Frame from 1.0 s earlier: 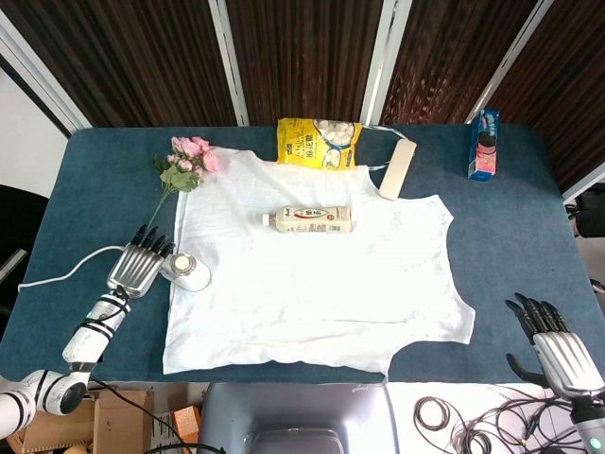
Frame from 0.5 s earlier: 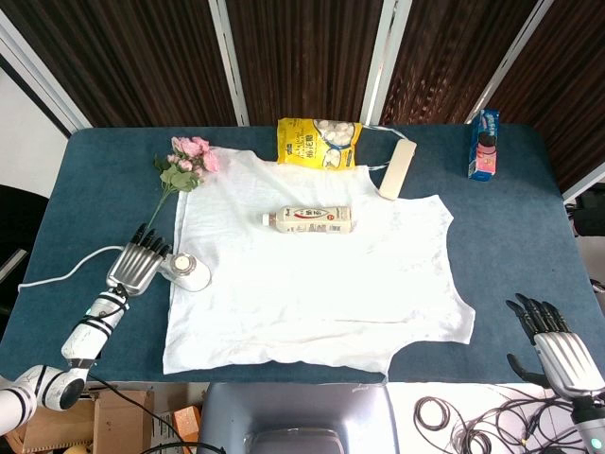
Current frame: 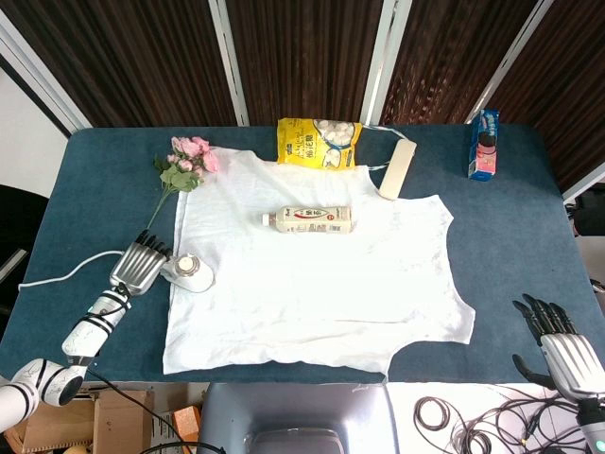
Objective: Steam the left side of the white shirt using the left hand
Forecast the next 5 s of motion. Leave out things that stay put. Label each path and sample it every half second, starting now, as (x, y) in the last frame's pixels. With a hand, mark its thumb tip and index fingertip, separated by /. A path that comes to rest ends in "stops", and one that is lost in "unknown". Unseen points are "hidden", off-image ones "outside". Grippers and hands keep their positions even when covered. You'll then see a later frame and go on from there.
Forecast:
white handheld steam iron: (177, 269) (181, 268) (185, 270) (199, 263) (220, 252) (246, 256) (251, 267) (241, 262) (224, 249) (232, 272) (226, 278)
left robot hand: (163, 273)/(171, 250) (168, 273)/(177, 253) (173, 275)/(181, 256) (185, 270)/(190, 247) (207, 258)/(211, 236) (240, 264)/(243, 244) (245, 273)/(248, 253) (235, 269)/(237, 249) (218, 257)/(221, 237) (224, 279)/(228, 259) (216, 286)/(220, 266)

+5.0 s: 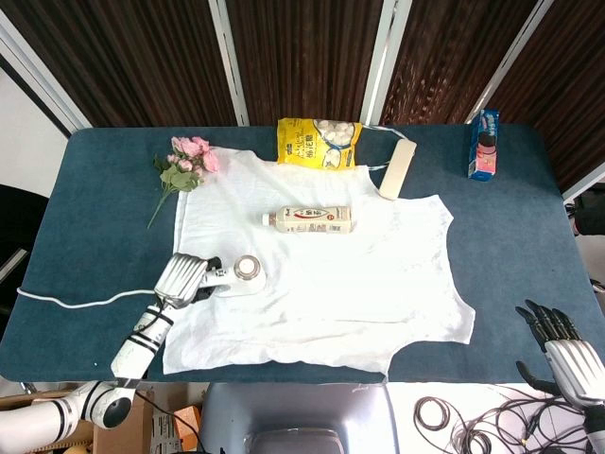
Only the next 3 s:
white handheld steam iron: (226, 278) (197, 242) (198, 270) (185, 257) (151, 249) (157, 255) (160, 258)
left robot hand: (216, 286)/(220, 266) (189, 252)/(190, 231) (189, 278)/(192, 258) (174, 267)/(175, 246) (141, 260)/(140, 237) (152, 270)/(148, 222) (146, 286)/(138, 224)

